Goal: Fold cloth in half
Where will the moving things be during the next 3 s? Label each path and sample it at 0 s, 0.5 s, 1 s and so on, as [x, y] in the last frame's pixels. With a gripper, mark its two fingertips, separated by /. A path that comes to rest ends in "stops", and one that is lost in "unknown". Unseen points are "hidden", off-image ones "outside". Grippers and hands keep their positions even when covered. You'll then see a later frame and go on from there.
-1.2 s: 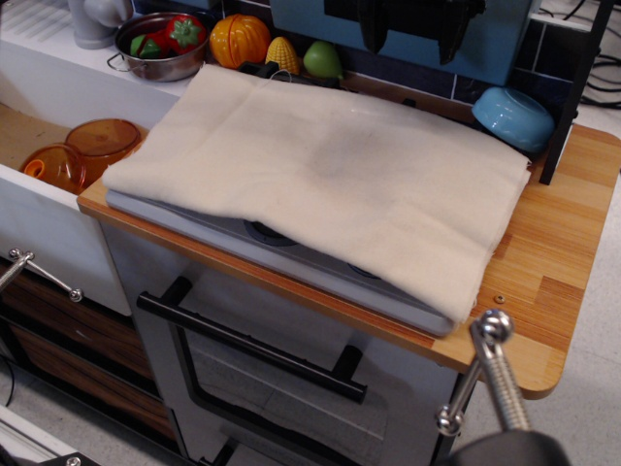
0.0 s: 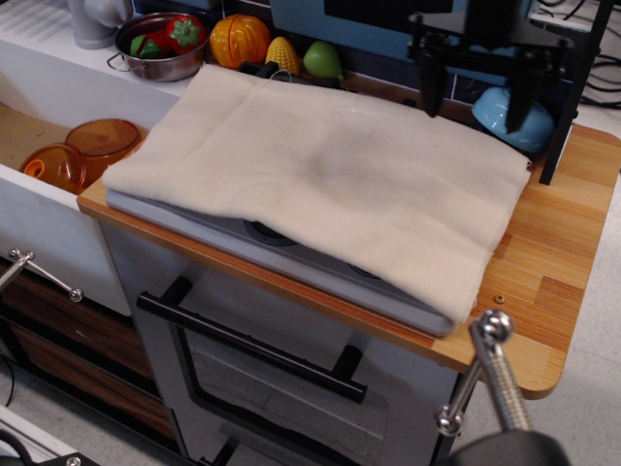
cream cloth: [332, 180] [332, 180] [332, 180] [332, 180] [320, 173] [302, 161] [266, 133]
black robot gripper: [432, 116]/[511, 132] [473, 163]/[551, 188] [462, 187]/[530, 220] [454, 207]/[509, 242] [445, 179]/[483, 196] [416, 133]/[439, 137] [311, 49]/[332, 53]

